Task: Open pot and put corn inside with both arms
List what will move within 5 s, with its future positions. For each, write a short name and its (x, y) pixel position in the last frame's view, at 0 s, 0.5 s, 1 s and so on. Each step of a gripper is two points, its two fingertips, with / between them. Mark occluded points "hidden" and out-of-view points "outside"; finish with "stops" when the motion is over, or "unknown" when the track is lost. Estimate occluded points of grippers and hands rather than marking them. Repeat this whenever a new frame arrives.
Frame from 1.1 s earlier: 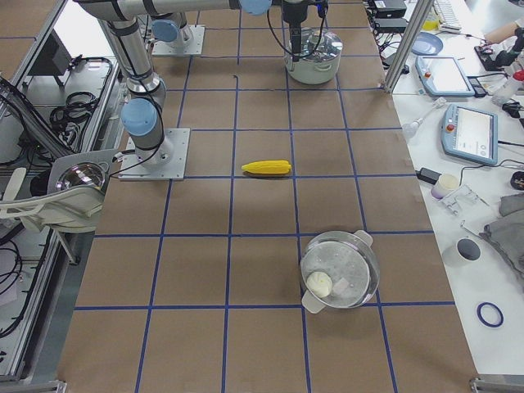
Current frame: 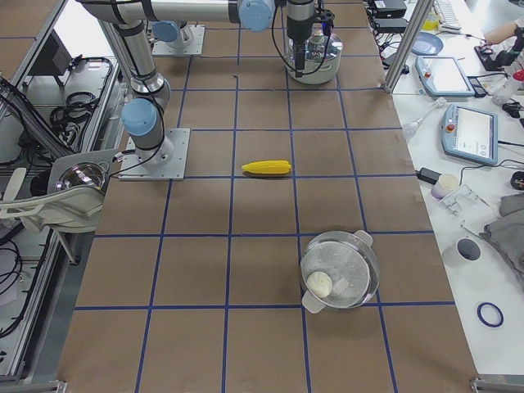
yellow corn cob: (267, 168) (267, 168) (267, 168) (267, 168) (267, 168) (267, 168) (269, 166) (276, 158) (285, 130) (296, 86) (302, 63)
glass pot lid: (315, 43) (315, 43) (315, 43) (315, 43) (315, 43) (315, 43) (315, 43) (315, 43) (318, 36) (324, 24) hidden
left gripper: (299, 78)/(299, 72) (297, 107)/(297, 101) (295, 136)/(295, 129) (292, 162)/(292, 155) (283, 173)/(283, 164) (280, 174)/(280, 164) (280, 172)/(280, 162) (287, 163)/(287, 154) (296, 135)/(296, 126) (307, 91)/(307, 83) (312, 69)/(312, 61)

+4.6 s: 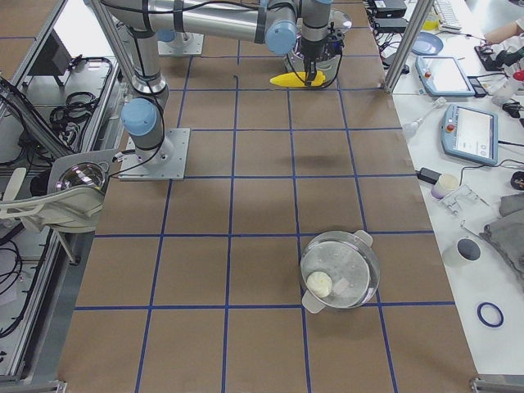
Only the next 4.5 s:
yellow corn cob: (298, 79) (303, 60) (308, 41) (312, 34) (312, 43) (313, 52) stops
glass pot lid: (324, 22) hidden hidden hidden hidden (290, 27) stops
left gripper: (309, 85)/(309, 77) (312, 66)/(312, 58) (316, 47)/(316, 39) (318, 36)/(318, 29) (320, 36)/(320, 29) (322, 37)/(322, 29) (326, 42)/(326, 35) (320, 53)/(320, 45) (303, 62)/(303, 54) (299, 60)/(299, 53)
right gripper: (325, 16)/(325, 11) outside outside outside outside (290, 21)/(290, 16) outside outside outside outside

